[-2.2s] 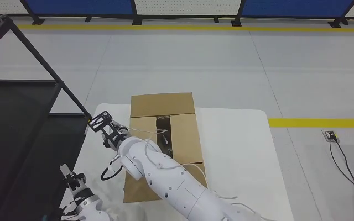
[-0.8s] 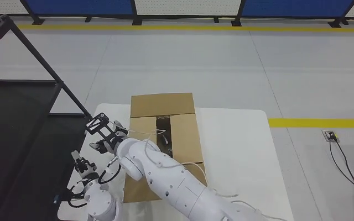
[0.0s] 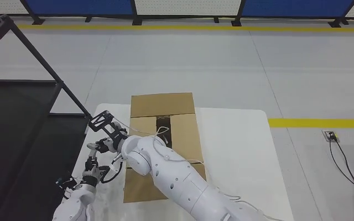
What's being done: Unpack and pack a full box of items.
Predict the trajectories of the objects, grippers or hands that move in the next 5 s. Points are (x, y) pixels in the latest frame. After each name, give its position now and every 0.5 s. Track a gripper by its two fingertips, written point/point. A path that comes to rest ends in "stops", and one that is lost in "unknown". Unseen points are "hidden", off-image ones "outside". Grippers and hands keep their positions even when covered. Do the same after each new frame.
robot's left gripper: (104, 169)/(93, 148) (123, 162)/(108, 140) (122, 153)/(108, 137) (111, 144)/(111, 144) (104, 145)/(104, 145) (108, 149)/(108, 148) (125, 159)/(106, 141) (124, 152)/(108, 138) (110, 145)/(110, 145) (103, 149)/(103, 149) (97, 153)/(96, 152)
robot's right gripper: (87, 148)/(117, 125) (87, 148)/(118, 125) (88, 147)/(118, 125) (88, 148)/(119, 126) (91, 146)/(121, 125) (93, 144)/(123, 124) (88, 148)/(118, 125) (87, 148)/(117, 126) (91, 146)/(121, 125) (96, 141)/(127, 122) (100, 136)/(130, 119)

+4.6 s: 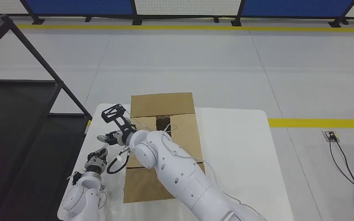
clear tape strip: (116, 145) (110, 145) (103, 146) (99, 151) (96, 154) (95, 154) (94, 153) (92, 153) (92, 151) (94, 149) (96, 151)
robot's left gripper: (101, 149)/(101, 149) (99, 156)/(92, 151) (99, 168)/(73, 154) (92, 174)/(67, 159) (86, 176)/(58, 163) (88, 174)/(60, 161) (87, 173)/(58, 162) (83, 172)/(53, 162) (84, 171)/(54, 161) (87, 172)/(58, 161) (89, 171)/(60, 160)
robot's right gripper: (97, 139)/(128, 121) (100, 136)/(131, 119) (102, 135)/(132, 119) (106, 134)/(136, 118) (108, 136)/(138, 121) (100, 155)/(124, 138) (108, 151)/(133, 143) (111, 149)/(137, 143) (108, 144)/(134, 137) (98, 137)/(124, 128) (94, 151)/(120, 142)

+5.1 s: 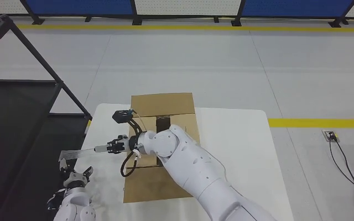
clear tape strip: (96, 151) (98, 150) (97, 150) (95, 151) (96, 151) (99, 151) (103, 151) (107, 150) stops
robot's left gripper: (89, 172)/(60, 160) (91, 172)/(63, 160) (92, 172)/(63, 160) (88, 172)/(58, 161) (87, 171)/(55, 161) (82, 171)/(49, 162) (83, 171)/(50, 161) (86, 170)/(55, 160) (88, 170)/(59, 157) (108, 183)/(96, 161) (116, 191)/(107, 168)
robot's right gripper: (95, 150)/(121, 142) (99, 149)/(126, 143) (101, 148)/(127, 143) (104, 146)/(130, 143) (105, 145)/(131, 143) (105, 144)/(131, 142) (104, 141)/(129, 138) (104, 137)/(125, 134) (112, 135)/(128, 131) (132, 135)/(145, 126) (141, 126)/(153, 119)

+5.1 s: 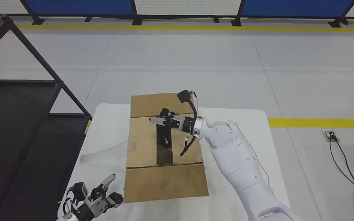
cardboard box: (164, 147) (165, 146) (166, 141) (161, 139) (154, 139) (152, 139) (153, 138) (153, 139) (152, 145) (151, 147) (150, 147)
clear tape strip: (106, 152) (107, 152) (108, 151) (104, 151) (100, 152) (98, 152) stops
robot's left gripper: (120, 198)/(113, 174) (138, 198)/(129, 174) (140, 188)/(125, 165) (135, 179)/(117, 156) (129, 172)/(108, 150) (129, 165)/(107, 143) (130, 160)/(110, 137) (130, 160)/(110, 136) (133, 161)/(114, 137) (134, 160)/(116, 136) (131, 160)/(112, 135)
robot's right gripper: (150, 121)/(162, 114) (176, 109)/(189, 105) (195, 111)/(205, 115) (187, 123)/(196, 129) (182, 131)/(188, 135) (188, 110)/(197, 117) (186, 106)/(196, 112) (177, 107)/(189, 113) (178, 106)/(183, 107) (164, 115)/(169, 116) (156, 126)/(165, 130)

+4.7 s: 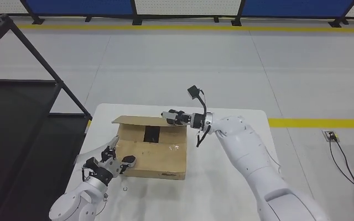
clear tape strip: (96, 154) (95, 153) (95, 153) (95, 153) (94, 151) (91, 147) (88, 143) (87, 140) (87, 139) (86, 138) (87, 134)
robot's left gripper: (133, 160)/(115, 136) (118, 156)/(93, 134) (93, 166)/(68, 147) (99, 166)/(77, 147) (107, 156)/(86, 137) (104, 145)/(79, 130) (93, 137)/(61, 125) (79, 136)/(42, 125) (70, 134)/(28, 124) (62, 137)/(19, 126) (64, 128)/(21, 114)
robot's right gripper: (163, 115)/(168, 117) (154, 129)/(163, 133) (147, 123)/(157, 132) (144, 128)/(154, 138) (146, 127)/(156, 138) (147, 127)/(157, 137) (152, 126)/(160, 137) (155, 128)/(162, 138) (160, 129)/(167, 140) (165, 127)/(171, 140) (169, 128)/(174, 141)

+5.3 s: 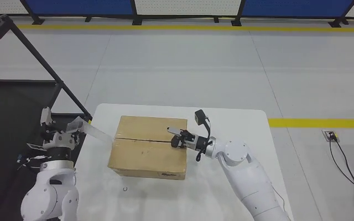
clear tape strip: (91, 130) (113, 132) (125, 134) (131, 133) (134, 132) (135, 132) (135, 132) (134, 131) (139, 127) (140, 134) (142, 138)
robot's left gripper: (79, 125)/(44, 109) (116, 128)/(101, 111) (134, 130)/(129, 111) (147, 128)/(150, 111) (156, 129)/(163, 114) (161, 131)/(170, 117) (159, 131)/(166, 116) (155, 130)/(158, 113) (156, 119)/(156, 118) (163, 127)/(163, 127) (170, 130)/(170, 130)
robot's right gripper: (168, 129)/(173, 141) (168, 131)/(173, 143) (170, 131)/(174, 143) (173, 131)/(176, 143) (177, 129)/(178, 140) (185, 128)/(184, 138) (182, 130)/(183, 138) (184, 130)/(185, 138) (187, 127)/(187, 135) (190, 125)/(188, 133) (191, 127)/(189, 135)

